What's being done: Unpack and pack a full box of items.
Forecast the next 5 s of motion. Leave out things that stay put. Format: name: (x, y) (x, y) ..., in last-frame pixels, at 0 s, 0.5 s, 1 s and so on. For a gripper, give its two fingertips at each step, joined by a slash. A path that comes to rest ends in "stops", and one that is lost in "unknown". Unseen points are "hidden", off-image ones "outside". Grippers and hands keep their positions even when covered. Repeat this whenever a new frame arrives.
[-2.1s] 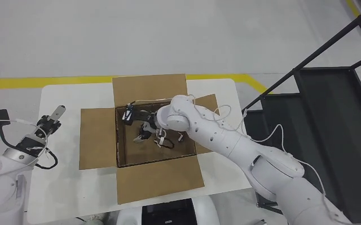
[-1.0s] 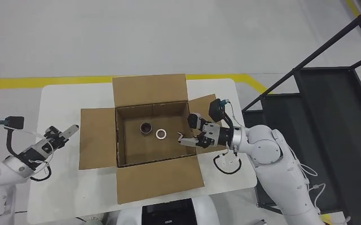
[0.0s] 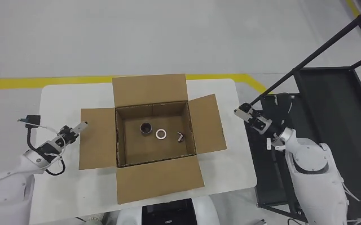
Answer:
cardboard box: (155, 134) (155, 134) (155, 134) (155, 134) (155, 134) (155, 134) (155, 134) (154, 133) (152, 130) (152, 127) (152, 127)
robot's left gripper: (75, 128)/(86, 124) (83, 126)/(91, 123) (103, 123)/(98, 122) (135, 131)/(135, 130) (135, 135)/(142, 136) (132, 134)/(138, 137) (117, 127)/(119, 128) (107, 124)/(108, 124) (102, 125)/(103, 125) (105, 126)/(104, 127) (127, 137)/(128, 137)
robot's right gripper: (235, 112)/(239, 108) (224, 120)/(225, 124) (224, 115)/(210, 120) (189, 134)/(182, 139) (176, 146)/(179, 145) (172, 147)/(179, 145) (210, 136)/(212, 142) (197, 175)/(202, 180) (192, 153)/(184, 166) (181, 131)/(178, 143) (180, 129)/(179, 137)

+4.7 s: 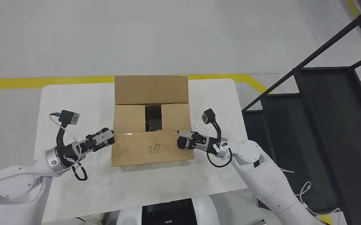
cardboard box: (152, 127) (152, 127) (152, 127) (151, 128) (151, 131) (151, 135) stops
robot's left gripper: (115, 133)/(112, 133) (127, 138)/(131, 140) (120, 139)/(124, 142) (120, 141)/(123, 143) (121, 141)/(124, 142) (124, 142)/(128, 144) (125, 134)/(128, 135) (118, 129)/(125, 129) stops
robot's right gripper: (179, 132)/(178, 141) (187, 119)/(184, 127) (191, 91)/(196, 96) (181, 77)/(185, 83) (185, 91)/(181, 91) (173, 120)/(177, 120) (174, 122)/(180, 125) (173, 125)/(179, 128) (176, 120)/(179, 125) (206, 129)/(217, 123) (212, 143)/(226, 123)

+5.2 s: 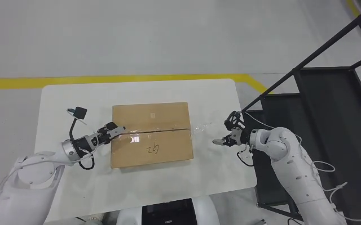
clear tape strip: (202, 127) (202, 127) (202, 127) (203, 127) (204, 127) (207, 124) (207, 120) (205, 116) (197, 115) (183, 120) (176, 118)
robot's right gripper: (212, 144)/(226, 123) (212, 143)/(226, 123) (208, 142)/(222, 122) (208, 135)/(219, 118) (214, 126)/(215, 124) (217, 116)/(217, 116) (220, 113)/(220, 113) (221, 107)/(221, 107) (206, 110)/(206, 109) (184, 119)/(184, 119) (173, 111)/(173, 111)

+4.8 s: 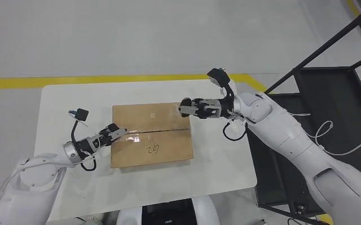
clear tape strip: (179, 117) (171, 119) (166, 120) (164, 124) (161, 127) (161, 128) (161, 128) (161, 129) stops
robot's left gripper: (118, 129)/(125, 131) (118, 130)/(125, 132) (118, 131)/(126, 133) (119, 132)/(126, 134) (119, 133)/(126, 135) (122, 133)/(125, 135) (126, 134)/(126, 134) (127, 134)/(124, 132) (129, 139)/(117, 128) (110, 125)/(98, 112) (104, 129)/(91, 117)
robot's right gripper: (179, 110)/(179, 110) (165, 112)/(165, 111) (156, 114)/(156, 114) (148, 124)/(148, 124) (144, 126)/(144, 126) (140, 131)/(140, 131) (145, 144)/(145, 122) (153, 159)/(146, 127) (149, 159)/(147, 127) (148, 154)/(147, 119) (138, 168)/(135, 129)

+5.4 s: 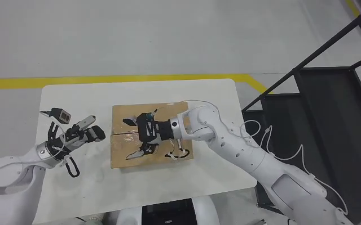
cardboard box: (151, 135) (151, 135) (151, 135) (151, 135) (151, 135) (151, 135) (156, 133) (175, 127) (179, 125) stops
clear tape strip: (158, 133) (158, 133) (158, 133) (158, 133) (158, 133) (158, 133) (163, 131) (181, 125) (185, 123) stops
robot's left gripper: (105, 130)/(92, 117) (109, 134)/(99, 122) (109, 144)/(94, 137) (104, 144)/(102, 147) (102, 143)/(102, 146) (101, 145)/(104, 143) (116, 145)/(122, 142) (144, 138)/(149, 138) (120, 124)/(116, 120) (104, 130)/(98, 128) (104, 132)/(98, 129)
robot's right gripper: (129, 162)/(125, 120) (143, 152)/(140, 113) (172, 137)/(174, 102) (187, 130)/(195, 99) (187, 130)/(195, 99) (168, 153)/(166, 114) (163, 147)/(160, 105) (174, 145)/(173, 104) (163, 155)/(158, 118) (156, 155)/(150, 120) (147, 143)/(144, 126)

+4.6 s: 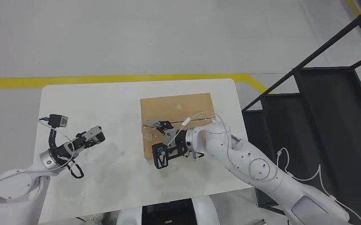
cardboard box: (179, 125) (179, 125) (179, 125) (168, 130) (168, 130) (168, 118) (168, 113) stops
clear tape strip: (186, 123) (186, 123) (186, 123) (174, 128) (174, 128) (173, 113) (173, 107) stops
robot's left gripper: (104, 131)/(99, 129) (104, 132)/(98, 129) (103, 132)/(97, 130) (109, 133)/(102, 130) (128, 125)/(123, 118) (143, 134)/(138, 126) (144, 139)/(146, 133) (137, 134)/(145, 127) (142, 132)/(147, 129) stops
robot's right gripper: (154, 155)/(148, 119) (146, 142)/(144, 127) (143, 133)/(143, 133) (145, 110)/(145, 109) (151, 103)/(151, 103) (161, 92)/(161, 91) (166, 85)/(166, 85) (165, 83)/(166, 83) (166, 77)/(166, 77) (170, 66)/(170, 65) (139, 91)/(140, 91)

